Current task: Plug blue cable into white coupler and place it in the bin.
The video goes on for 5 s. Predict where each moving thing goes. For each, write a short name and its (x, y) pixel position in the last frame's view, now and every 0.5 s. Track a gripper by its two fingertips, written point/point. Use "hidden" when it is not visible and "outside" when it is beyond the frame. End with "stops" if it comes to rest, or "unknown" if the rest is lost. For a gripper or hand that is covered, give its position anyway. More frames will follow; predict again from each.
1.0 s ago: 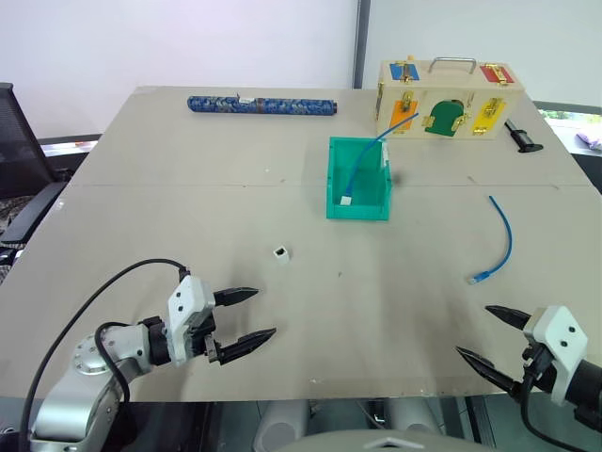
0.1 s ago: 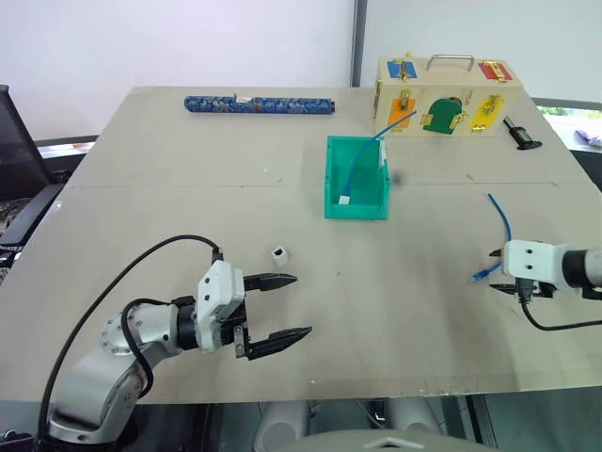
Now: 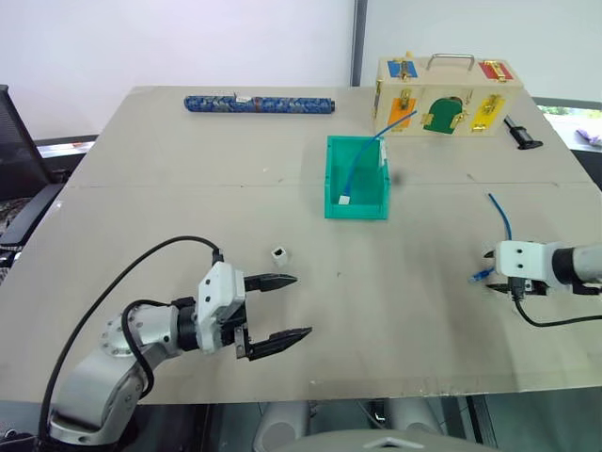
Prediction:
blue network cable: (505, 248) (479, 251) (390, 260) (390, 260) (390, 260) (409, 233) (427, 206) (442, 185) (445, 180) (446, 179) (435, 184)
left gripper: (298, 279)/(312, 329) (294, 278)/(311, 326) (305, 267)/(323, 311) (325, 265)/(338, 305) (352, 283)/(355, 295) (359, 257)/(361, 268) (365, 230)/(367, 241) (371, 208)/(373, 219) (352, 205)/(360, 229) (305, 211)/(316, 235) (270, 239)/(285, 259)
right gripper: (483, 256)/(484, 285) (445, 267)/(442, 275) (357, 263)/(360, 292) (419, 270)/(405, 326) (437, 280)/(416, 331) (415, 254)/(400, 290) (393, 229)/(385, 249) (372, 208)/(369, 214) (374, 210)/(371, 216) (377, 213)/(374, 218) (370, 218)/(368, 223)

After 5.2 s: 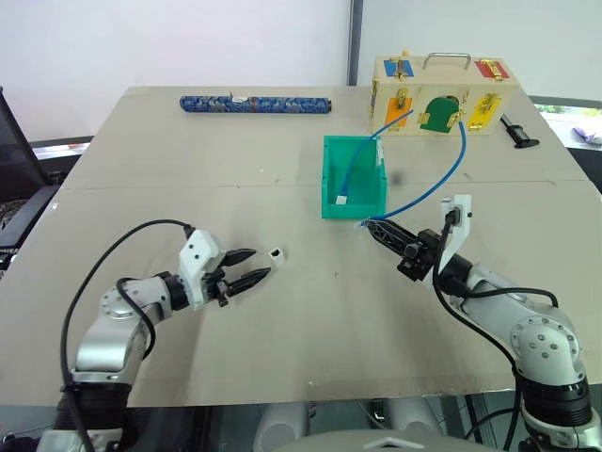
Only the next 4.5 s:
blue network cable: (431, 186) (435, 186) (430, 175) (394, 165) (343, 169) (323, 184) (307, 196) (305, 159) (309, 101) (319, 122)
white coupler: (278, 255) (290, 249) (318, 248) (342, 251) (345, 252) (344, 253) (346, 253) (349, 225) (355, 177) (360, 183)
left gripper: (257, 250)/(272, 268) (289, 243)/(300, 255) (322, 241)/(329, 250) (347, 244)/(352, 256) (349, 246)/(354, 259) (348, 246)/(353, 259) (349, 246)/(354, 259) (353, 218)/(358, 228) (360, 168)/(364, 173) (364, 153)/(367, 159)
right gripper: (368, 219)/(365, 225) (371, 222)/(368, 228) (374, 224)/(371, 231) (366, 229)/(363, 236) (350, 236)/(347, 244) (346, 241)/(343, 249) (339, 224)/(337, 241) (379, 194)/(363, 224) (447, 207)/(413, 234) (449, 222)/(412, 244)

